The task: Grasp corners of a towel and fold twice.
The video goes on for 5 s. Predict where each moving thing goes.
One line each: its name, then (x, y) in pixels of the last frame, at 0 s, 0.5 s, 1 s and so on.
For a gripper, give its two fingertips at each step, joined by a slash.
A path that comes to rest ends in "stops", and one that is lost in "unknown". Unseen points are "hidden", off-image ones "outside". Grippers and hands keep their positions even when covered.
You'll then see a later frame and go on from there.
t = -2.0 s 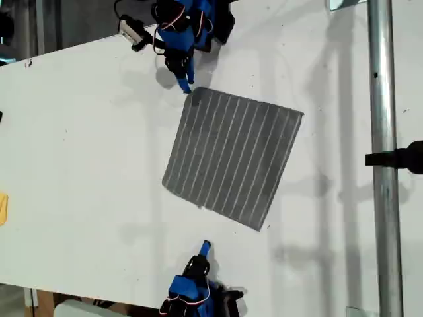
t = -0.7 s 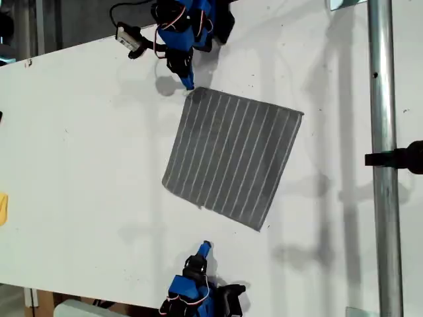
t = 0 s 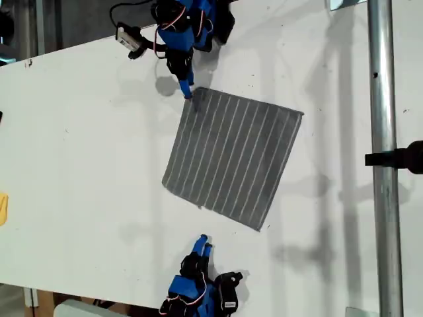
robot's left gripper: (209, 244)/(207, 238) (209, 245)/(209, 244) (208, 242)/(208, 242) (194, 245)/(194, 245) (200, 248)/(201, 248) (202, 246)/(202, 246) (202, 244)/(202, 244) (202, 243)/(202, 243) (203, 241)/(203, 241) (206, 241)/(206, 241) (224, 241)/(237, 240)
robot's right gripper: (189, 87)/(192, 77) (189, 86)/(189, 86) (191, 89)/(191, 89) (179, 93)/(179, 93) (208, 109)/(208, 109) (236, 107)/(236, 107) (266, 114)/(260, 107) (275, 112)/(263, 101) (279, 118)/(270, 109) (278, 122)/(277, 122) (277, 123)/(277, 123)

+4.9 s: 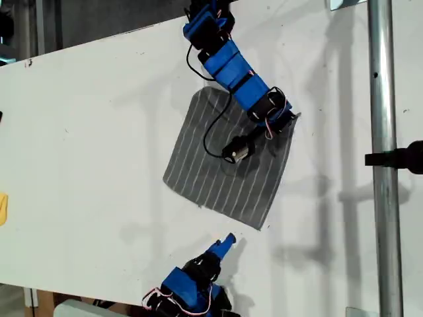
gray striped towel: (231, 154) (231, 154) (231, 154) (231, 154) (231, 154) (228, 154) (221, 153) (212, 150) (203, 148) stops
robot's left gripper: (221, 241)/(231, 238) (232, 232)/(244, 229) (244, 219)/(256, 215) (250, 217)/(261, 212) (252, 215)/(255, 214) (250, 215)/(250, 215) (230, 218)/(231, 217) (199, 209)/(199, 208) (171, 198)/(171, 198) (174, 197)/(175, 197) (194, 197)/(194, 196)
robot's right gripper: (277, 123)/(277, 123) (277, 124)/(277, 124) (277, 124)/(277, 124) (277, 125)/(277, 124) (277, 125)/(277, 124) (277, 124)/(276, 124) (269, 123)/(269, 122) (233, 107)/(233, 107) (195, 97)/(195, 97) (204, 94)/(204, 94) (220, 96)/(220, 95)

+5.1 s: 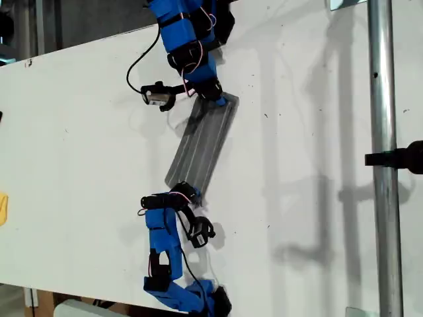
gray striped towel: (202, 147) (200, 151) (197, 156) (195, 159) (194, 160) (194, 160) (194, 160) (194, 160) (194, 160) (193, 160) (191, 162)
robot's left gripper: (192, 197)/(193, 197) (178, 201)/(181, 197) (169, 205)/(172, 203) (168, 210)/(172, 207) (166, 209)/(177, 200) (186, 236)/(186, 235) (216, 242)/(216, 242) (221, 243)/(221, 242) (224, 245)/(224, 245) (223, 249)/(223, 249) (223, 250)/(223, 250)
robot's right gripper: (221, 97)/(220, 96) (214, 98)/(213, 97) (205, 85)/(203, 74) (205, 81)/(203, 69) (205, 82)/(204, 70) (226, 73)/(225, 58) (232, 73)/(236, 45) (219, 83)/(228, 54) (217, 100)/(224, 71) (210, 104)/(217, 77) (201, 106)/(208, 80)

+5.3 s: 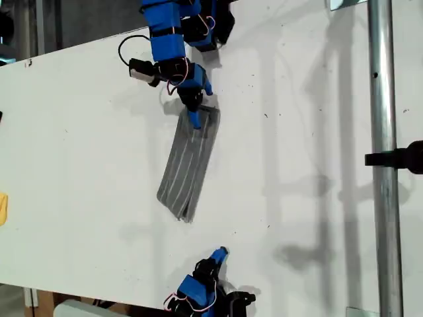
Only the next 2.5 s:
gray striped towel: (189, 162) (189, 162) (189, 162) (193, 152) (204, 139) (201, 155)
robot's right gripper: (205, 95)/(213, 66) (203, 94)/(215, 66) (204, 110)/(211, 86) (199, 116)/(200, 114) (208, 87)/(208, 86) (190, 158)/(191, 154)

